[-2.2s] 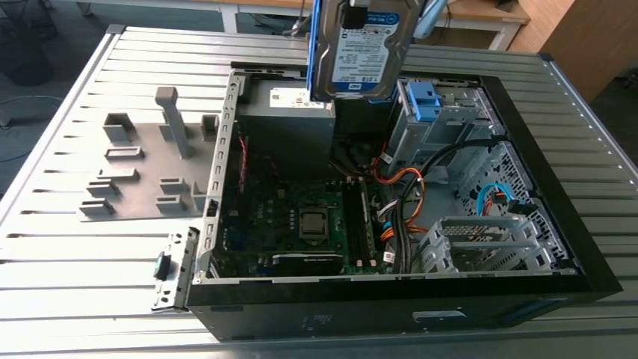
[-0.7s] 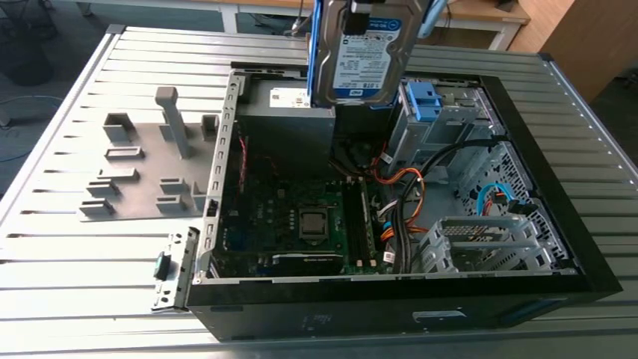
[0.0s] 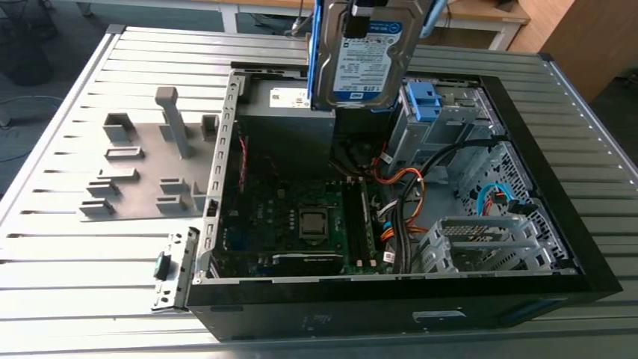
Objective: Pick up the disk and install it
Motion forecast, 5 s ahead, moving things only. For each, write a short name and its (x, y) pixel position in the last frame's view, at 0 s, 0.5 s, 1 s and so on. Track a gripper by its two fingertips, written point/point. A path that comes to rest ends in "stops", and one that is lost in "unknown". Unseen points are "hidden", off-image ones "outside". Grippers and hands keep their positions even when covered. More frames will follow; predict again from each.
hard disk in blue caddy: (367, 46) (367, 48) (368, 50) (369, 52) (370, 54) (370, 56) (371, 58) (372, 60) (372, 62) (373, 64) (374, 67)
gripper: (348, 20)/(352, 35) (348, 22)/(352, 37) (348, 24)/(353, 39) (349, 26)/(353, 42) (349, 28)/(354, 44) (350, 30)/(354, 46) (350, 32)/(354, 48) (350, 34)/(355, 51) (351, 36)/(355, 53) (351, 38)/(356, 55) (352, 41)/(356, 58)

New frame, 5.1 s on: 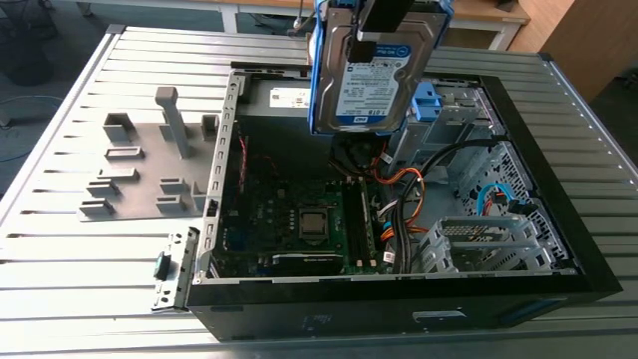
hard disk in blue caddy: (374, 68) (374, 70) (375, 72) (376, 74) (377, 76) (377, 78) (378, 80) (379, 83) (379, 85) (380, 88) (381, 91)
gripper: (352, 41)/(356, 59) (352, 44)/(357, 61) (352, 46)/(357, 64) (353, 48)/(358, 66) (353, 51)/(358, 69) (354, 53)/(359, 72) (354, 56)/(359, 75) (355, 58)/(360, 78) (355, 61)/(361, 81) (356, 64)/(361, 84) (356, 67)/(362, 87)

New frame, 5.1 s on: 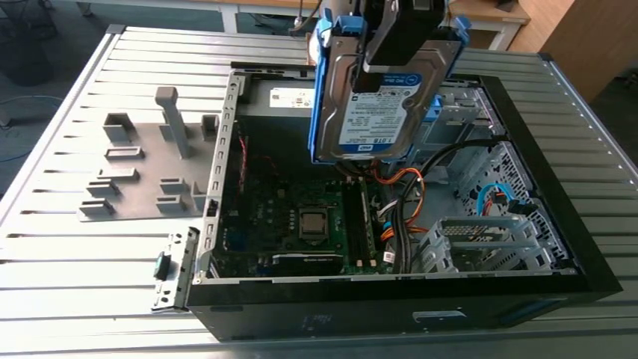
hard disk in blue caddy: (381, 92) (382, 94) (383, 98) (384, 103) (385, 109) (387, 116) (389, 122) (390, 129) (391, 135) stops
gripper: (356, 67)/(362, 88) (357, 70)/(362, 91) (358, 74)/(363, 95) (359, 79)/(364, 101) (360, 86)/(366, 109) (361, 93)/(367, 116) (362, 100)/(369, 124) (364, 107)/(370, 133) (364, 112)/(371, 138) stops

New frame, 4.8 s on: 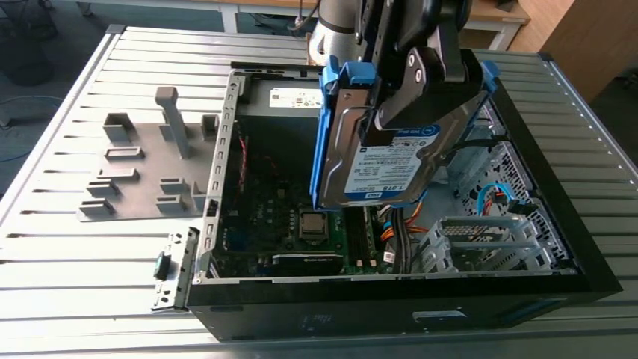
hard disk in blue caddy: (391, 135) (391, 135) (392, 136) (393, 136) (395, 137) (397, 137) (399, 137) (401, 137) (404, 138) (407, 138) (411, 138)
gripper: (365, 112)/(371, 138) (366, 112)/(371, 138) (367, 112)/(370, 138) (368, 113)/(371, 139) (370, 113)/(373, 139) (371, 113)/(375, 139) (373, 113)/(377, 139) (376, 113)/(380, 139) (378, 114)/(382, 140) (381, 114)/(386, 140) (384, 114)/(389, 140)

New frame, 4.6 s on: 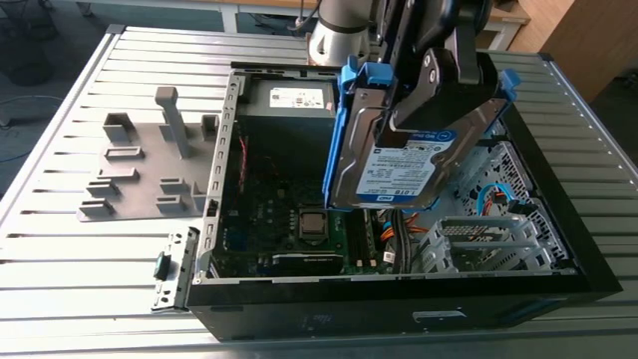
hard disk in blue caddy: (408, 138) (411, 138) (414, 139) (417, 139) (420, 139) (423, 140) (426, 140) (429, 140) (432, 140) (434, 140) (437, 141)
gripper: (382, 114)/(386, 140) (385, 114)/(389, 140) (387, 114)/(392, 140) (390, 115)/(395, 141) (393, 115)/(398, 141) (396, 115)/(401, 141) (398, 116)/(404, 142) (400, 116)/(406, 142) (403, 117)/(409, 143) (405, 117)/(411, 143) (409, 117)/(415, 143)

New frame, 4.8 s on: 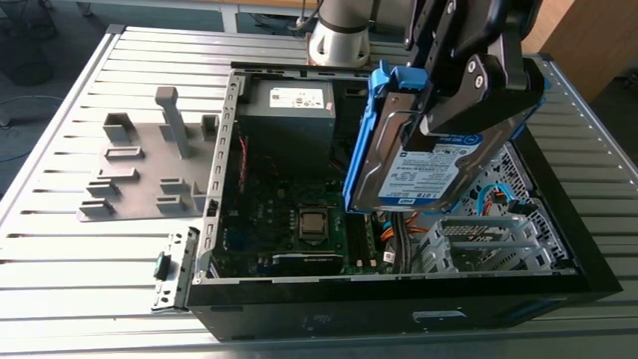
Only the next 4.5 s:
hard disk in blue caddy: (436, 141) (440, 141) (444, 141) (448, 142) (453, 142) (458, 142) (463, 142) (467, 143) (472, 143) (476, 143)
gripper: (407, 117)/(413, 143) (411, 118)/(418, 144) (415, 118)/(422, 144) (421, 118)/(428, 144) (427, 119)/(434, 145) (432, 119)/(440, 145) (436, 119)/(444, 145) (440, 119)/(448, 145) (444, 120)/(452, 146) (447, 120)/(456, 146)

